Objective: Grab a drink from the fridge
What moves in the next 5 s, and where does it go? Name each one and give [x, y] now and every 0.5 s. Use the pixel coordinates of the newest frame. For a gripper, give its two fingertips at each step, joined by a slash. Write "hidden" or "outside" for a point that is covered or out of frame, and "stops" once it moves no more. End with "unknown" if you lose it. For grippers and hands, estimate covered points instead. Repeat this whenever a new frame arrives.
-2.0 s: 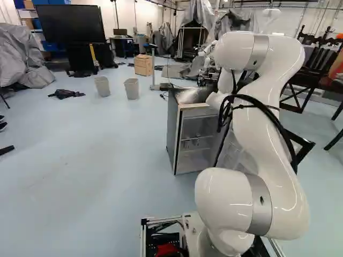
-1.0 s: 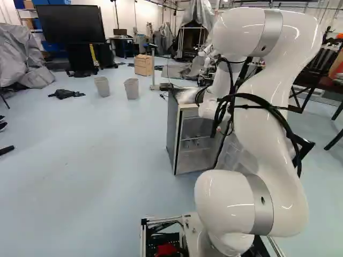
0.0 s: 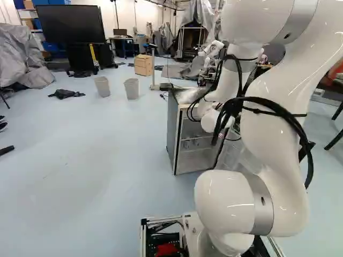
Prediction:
robot's right gripper: [237, 108]/[258, 121] [229, 106]/[252, 117] [221, 107]/[245, 114] [215, 111]/[239, 117] [214, 117]/[236, 123] [212, 122]/[234, 128] [212, 127]/[234, 133] [214, 129]/[237, 136] [225, 132]/[249, 142] [237, 136]/[261, 150] [239, 135]/[262, 149]

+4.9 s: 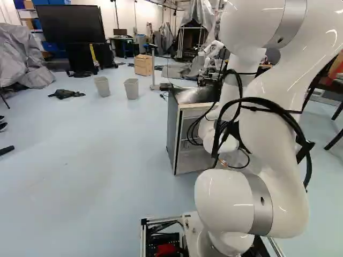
robot's right gripper: [239, 136]/[262, 149] [242, 134]/[264, 148] [245, 133]/[267, 147] [246, 135]/[268, 150] [245, 136]/[265, 152] [241, 139]/[261, 155] [239, 139]/[259, 155] [241, 135]/[262, 151] [243, 134]/[263, 150] [243, 132]/[263, 148] [243, 130]/[263, 145]

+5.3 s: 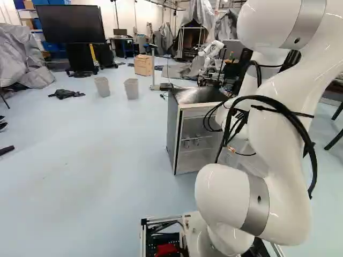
robot's right gripper: [245, 131]/[265, 146] [249, 132]/[269, 147] [252, 132]/[272, 148] [253, 132]/[273, 148] [252, 133]/[275, 146] [252, 133]/[275, 146] [255, 133]/[278, 146] [256, 133]/[279, 146] [264, 137]/[273, 142] stops

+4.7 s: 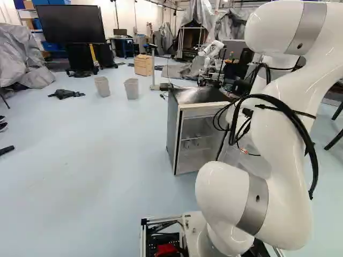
robot's right gripper: [264, 137]/[272, 142] [263, 136]/[271, 141] [262, 133]/[271, 138] [261, 131]/[270, 135] [259, 128]/[268, 132] [252, 123]/[261, 126] [244, 120]/[253, 123] [235, 118]/[244, 120] [226, 117]/[235, 118] [217, 116]/[226, 117] [212, 114]/[220, 114]

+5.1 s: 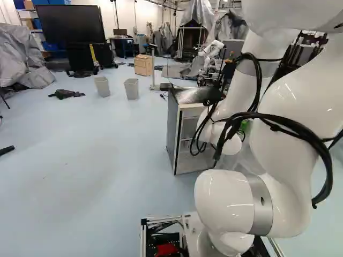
robot's right gripper: [211, 114]/[220, 114] [209, 114]/[218, 114] [207, 114]/[216, 113] [205, 114]/[213, 114] [203, 115]/[211, 114] [203, 109]/[211, 107] [203, 101]/[211, 100] [202, 93]/[210, 92] [200, 90]/[208, 88] [197, 88]/[205, 87] [195, 88]/[202, 87]

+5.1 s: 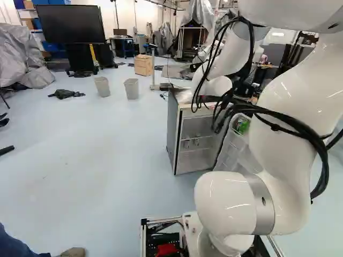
robot's right gripper: [195, 88]/[202, 87] [193, 90]/[200, 89] [193, 91]/[200, 90] [193, 91]/[200, 91] [193, 92]/[200, 92] [189, 92]/[204, 92] [189, 94]/[209, 94] [196, 96]/[217, 97] [208, 96]/[230, 101] [218, 93]/[241, 99] [228, 97]/[252, 104]

